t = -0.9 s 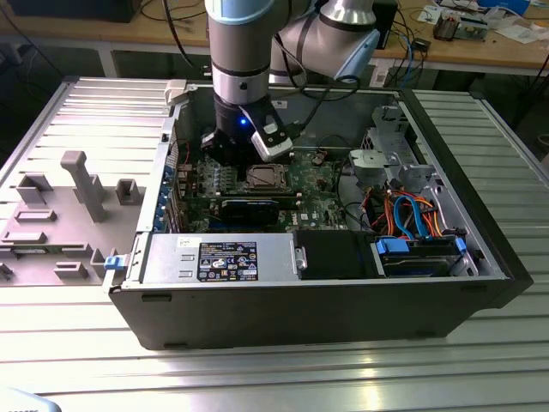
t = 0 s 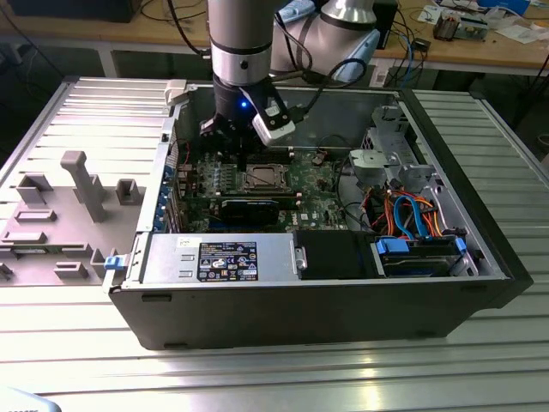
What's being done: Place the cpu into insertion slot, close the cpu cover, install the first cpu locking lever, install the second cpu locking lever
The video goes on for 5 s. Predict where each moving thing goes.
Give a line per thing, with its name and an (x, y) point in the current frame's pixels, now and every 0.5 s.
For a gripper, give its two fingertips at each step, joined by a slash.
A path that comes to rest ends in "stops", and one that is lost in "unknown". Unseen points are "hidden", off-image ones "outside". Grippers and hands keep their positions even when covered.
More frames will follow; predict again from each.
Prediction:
gripper: (243, 169)/(243, 169) (247, 169)/(247, 169) (254, 171)/(253, 171) (254, 175)/(254, 175) (252, 179)/(251, 179) (247, 182)/(247, 182) (246, 185)/(245, 185) (242, 190)/(242, 190) stops

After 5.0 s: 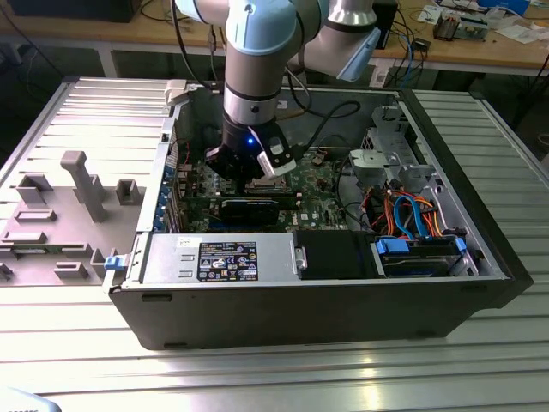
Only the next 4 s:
gripper: (241, 191)/(241, 191) (241, 190)/(241, 190) (241, 189)/(241, 189) (241, 188)/(241, 188) (248, 188)/(248, 188) (258, 184)/(257, 184) (264, 179)/(263, 180) (266, 171)/(266, 171) (267, 163)/(266, 163)

